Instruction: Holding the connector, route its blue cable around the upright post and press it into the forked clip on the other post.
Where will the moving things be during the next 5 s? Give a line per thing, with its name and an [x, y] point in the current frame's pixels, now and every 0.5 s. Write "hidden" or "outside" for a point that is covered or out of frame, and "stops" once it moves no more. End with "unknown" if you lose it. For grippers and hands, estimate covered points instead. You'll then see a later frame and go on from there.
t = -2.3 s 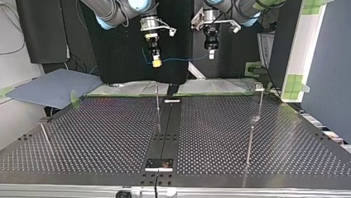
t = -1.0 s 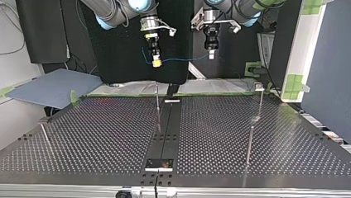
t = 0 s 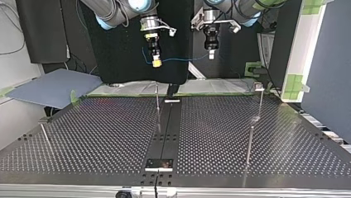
blue cable with connector: [186, 60] [186, 60] [186, 60] [186, 60] [186, 60] [188, 58] [189, 57] [188, 57] [188, 56] [188, 68] [190, 79]
robot's left gripper: [211, 57] [211, 57] [211, 57] [211, 57] [211, 57] [212, 56] [214, 52] [214, 52] [214, 52] [214, 65] [218, 77]
robot's right gripper: [157, 63] [157, 63] [157, 63] [157, 63] [157, 63] [157, 63] [157, 63] [155, 65] [152, 60] [152, 65] [155, 79]

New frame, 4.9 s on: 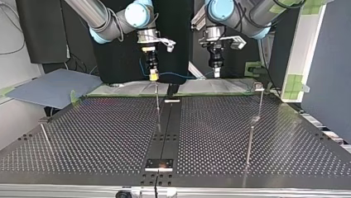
blue cable with connector: [189, 77] [195, 86] [205, 96] [215, 106] [222, 116] [225, 127] [228, 138] [226, 139] [222, 138] [219, 135] [217, 130]
robot's left gripper: [217, 75] [225, 85] [241, 94] [259, 107] [287, 127] [295, 145] [296, 160] [298, 168] [284, 160] [273, 151] [259, 141]
robot's right gripper: [154, 76] [159, 89] [161, 100] [163, 107] [164, 120] [170, 130] [176, 134] [175, 134] [175, 132] [175, 128] [178, 119]

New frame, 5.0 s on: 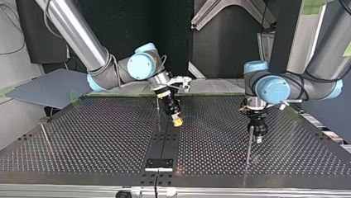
blue cable with connector: [217, 130] [214, 125] [211, 118] [209, 112] [207, 108] [205, 105] [203, 105] [201, 105] [200, 105] [201, 103] [202, 101]
robot's left gripper: [259, 141] [253, 137] [254, 136] stops
robot's right gripper: [178, 119] [175, 111] [171, 97] [163, 88] [155, 78] [150, 75] [140, 72] [132, 70] [135, 71] [136, 67] [136, 66]

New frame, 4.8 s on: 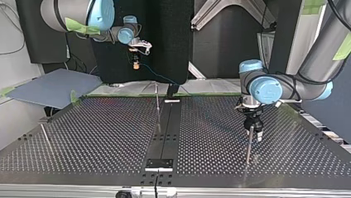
blue cable with connector: [201, 102] [203, 100] [206, 99] [208, 99] [211, 99] stops
robot's left gripper: [255, 136] [255, 136] [255, 136] [255, 136] [255, 137] [255, 137] [247, 127] [260, 129] [269, 131] [267, 133] [268, 129]
robot's right gripper: [137, 65] [135, 67] [130, 71] [124, 80] [123, 83] [124, 83] stops

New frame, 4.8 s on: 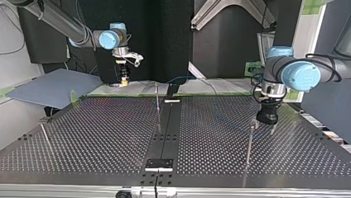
robot's left gripper: [266, 129] [266, 128] [266, 124] [272, 115] [289, 114] [283, 117] [265, 109] [263, 96] [270, 86] [270, 82] [271, 82]

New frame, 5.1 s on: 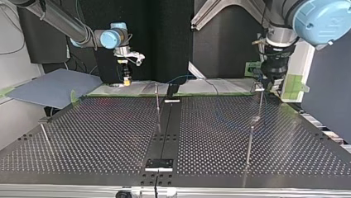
blue cable with connector: [215, 97] [215, 97] [216, 97] [217, 96] [217, 96] [217, 97] [216, 100] [215, 105] [214, 110] [215, 108] [217, 102]
robot's left gripper: [272, 82] [279, 88] [263, 98] [255, 108] [253, 118] [262, 129] [283, 153] [294, 182] [298, 194] [279, 183] [279, 174]

